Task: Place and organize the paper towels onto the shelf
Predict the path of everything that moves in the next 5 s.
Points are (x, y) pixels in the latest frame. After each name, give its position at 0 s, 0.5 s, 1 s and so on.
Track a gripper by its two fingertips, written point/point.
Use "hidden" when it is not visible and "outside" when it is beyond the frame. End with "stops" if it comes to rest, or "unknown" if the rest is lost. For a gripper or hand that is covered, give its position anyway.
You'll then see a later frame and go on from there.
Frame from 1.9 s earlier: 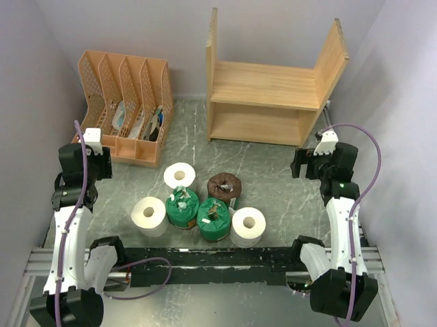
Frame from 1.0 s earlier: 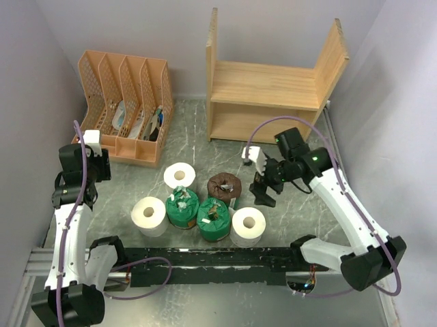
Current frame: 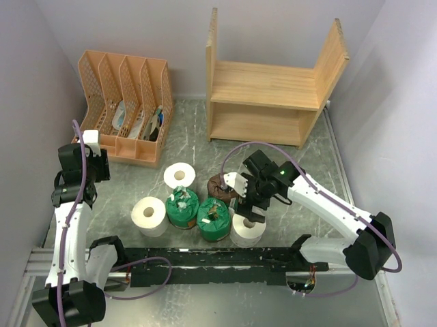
patterned white paper roll: (248, 227) (249, 226) (254, 217) (268, 154) (279, 104) (299, 87) (300, 84) (301, 84) (305, 83) (305, 78) (306, 77)
robot's right gripper: (250, 220)/(253, 197) (248, 222)/(249, 206) (255, 208)/(255, 201) (274, 151)/(276, 144) (281, 95)/(286, 89) (317, 78)/(324, 73) (306, 80)/(313, 77) (311, 81)/(318, 78) (312, 79)/(323, 75) (312, 70)/(327, 65) (299, 71)/(319, 60)

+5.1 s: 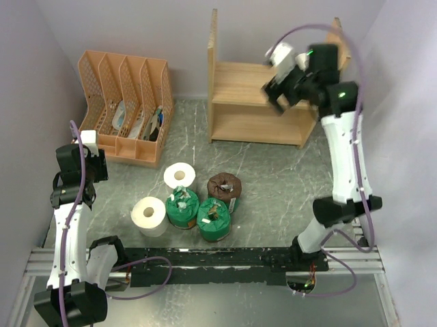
patterned white paper roll: (180, 180) (180, 180) (180, 180) (180, 180) (181, 180) (193, 162) (225, 115) (264, 81) (278, 77) stops
robot's right gripper: (267, 101)/(282, 84) (209, 162)/(212, 145) (183, 172)/(183, 155) (179, 175)/(179, 159) (176, 177)/(176, 167) (182, 172)/(182, 168) (208, 120)/(210, 115) (283, 64)/(289, 60) (284, 70)/(289, 68) (281, 71)/(286, 68) (279, 70)/(291, 63)

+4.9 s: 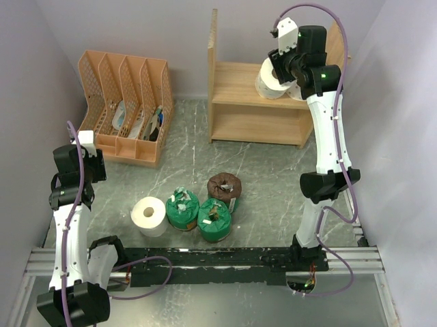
plain white paper roll: (150, 217) (150, 217) (150, 217) (150, 217) (150, 217) (150, 216) (150, 212) (150, 213) (150, 214) (149, 213) (159, 206)
green wrapped roll: (182, 209) (182, 209) (182, 209) (182, 209) (182, 209) (182, 209) (182, 209) (182, 209) (182, 209) (182, 209) (193, 207)
green wrapped roll: (214, 220) (214, 220) (214, 220) (214, 220) (214, 220) (214, 220) (214, 220) (214, 220) (214, 220) (214, 220) (223, 222)
robot's left gripper: (85, 169)/(101, 167) (85, 169)/(101, 167) (85, 169)/(101, 167) (85, 169)/(101, 167) (60, 176)/(86, 169) (35, 186)/(62, 171) (31, 188)/(58, 172) (31, 188)/(58, 172) stops
robot's right gripper: (279, 70)/(290, 64) (279, 62)/(294, 54) (268, 68)/(281, 56) (182, 150)/(183, 133) (151, 206)/(147, 183) (144, 227)/(137, 205) (146, 218)/(140, 195) (145, 215)/(138, 192) (147, 207)/(142, 185) (146, 206)/(144, 195) (156, 198)/(155, 193)

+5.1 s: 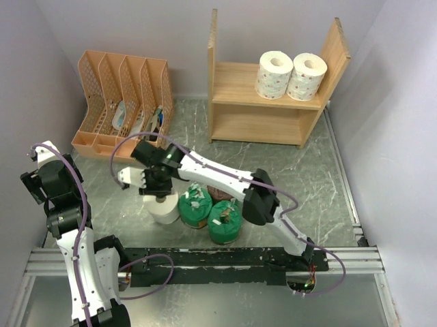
plain white paper roll: (161, 205) (194, 140) (227, 86) (233, 81) (238, 76) (237, 74) stops
robot's left gripper: (34, 187)/(61, 172) (36, 187)/(62, 173) (36, 187)/(62, 173) (35, 187)/(61, 173) (36, 187)/(62, 173) (36, 187)/(62, 173) (36, 187)/(62, 173) (38, 186)/(66, 172) (50, 181)/(78, 171) (52, 180)/(80, 170) (53, 180)/(82, 170)
robot's right gripper: (159, 193)/(158, 189) (193, 94)/(196, 87) (233, 76)/(237, 69) (247, 71)/(251, 66) (242, 69)/(247, 65) (240, 67)/(251, 58) (240, 57)/(254, 47) (250, 82)/(274, 57) (247, 172)/(257, 151) (231, 171)/(238, 152) (219, 190)/(224, 169)

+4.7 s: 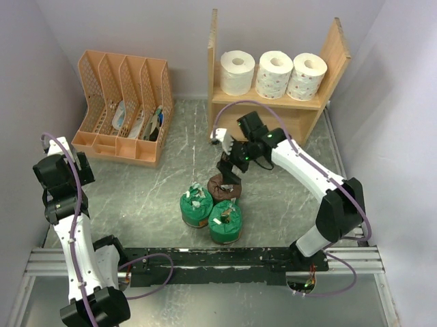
brown-topped green wrapped roll: (224, 191) (224, 191) (226, 193) (227, 189) (229, 174) (230, 157) (232, 140) (231, 132) (230, 128) stops
robot's right gripper: (222, 182)/(228, 163) (221, 188)/(227, 167) (223, 193)/(228, 176) (226, 182)/(226, 181) (229, 166)/(230, 163) (239, 141)/(241, 138) (235, 130)/(237, 127) (232, 124)/(235, 121) (232, 120)/(235, 118) (231, 119)/(233, 116) (235, 122)/(239, 118)

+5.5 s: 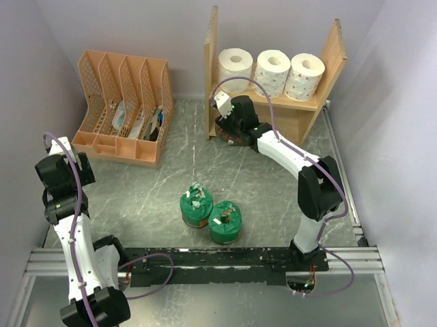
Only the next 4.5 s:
brown-topped green wrapped roll: (231, 129) (231, 127) (230, 131) (228, 147) (227, 156) stops
robot's right gripper: (232, 124)/(242, 113) (241, 108)/(244, 106) (236, 115)/(239, 112) (231, 138)/(233, 132) (243, 169)/(247, 153) (231, 206)/(230, 189) (227, 215)/(227, 198) (229, 220)/(228, 204) (230, 217)/(230, 203) (230, 215)/(229, 202)

